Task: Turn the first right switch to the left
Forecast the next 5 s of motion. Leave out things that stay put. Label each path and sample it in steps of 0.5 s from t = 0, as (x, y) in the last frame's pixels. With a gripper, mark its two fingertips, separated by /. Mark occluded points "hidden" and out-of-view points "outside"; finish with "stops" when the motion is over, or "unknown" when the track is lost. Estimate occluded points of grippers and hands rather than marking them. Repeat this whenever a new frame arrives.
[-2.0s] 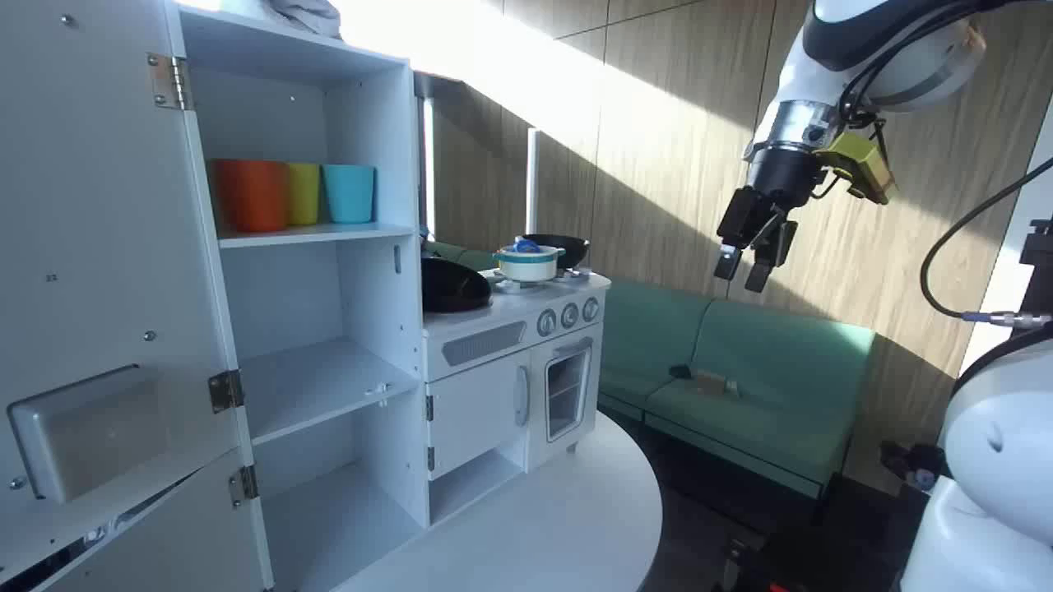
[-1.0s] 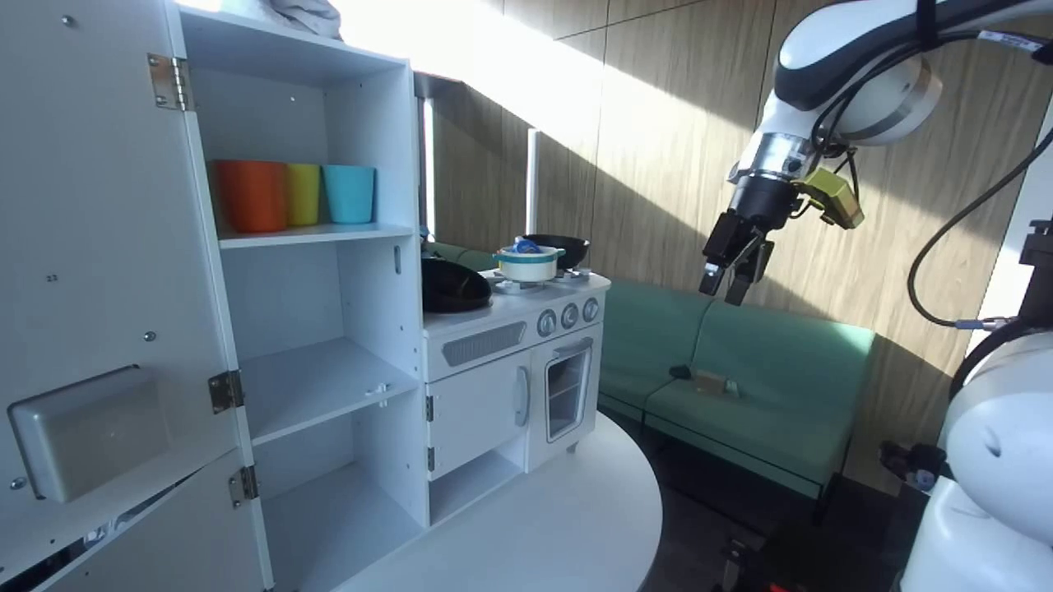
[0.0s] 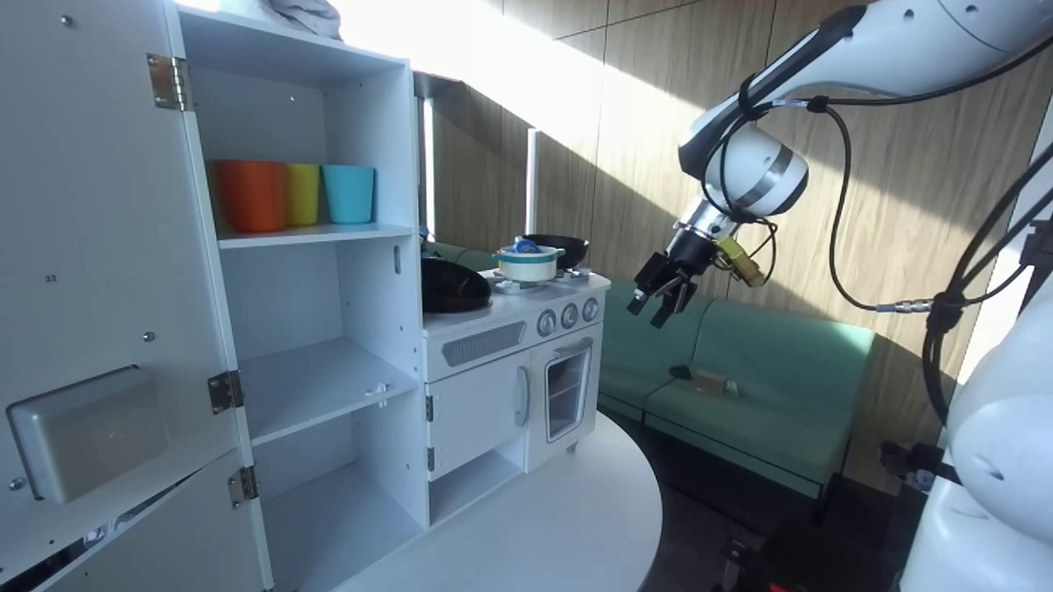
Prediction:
gripper: (655, 326)/(634, 314) (629, 314)/(606, 305) (622, 314)/(599, 308) (614, 305)/(595, 297) (611, 313)/(594, 305) (615, 321)/(594, 313) (607, 323)/(588, 316) stops

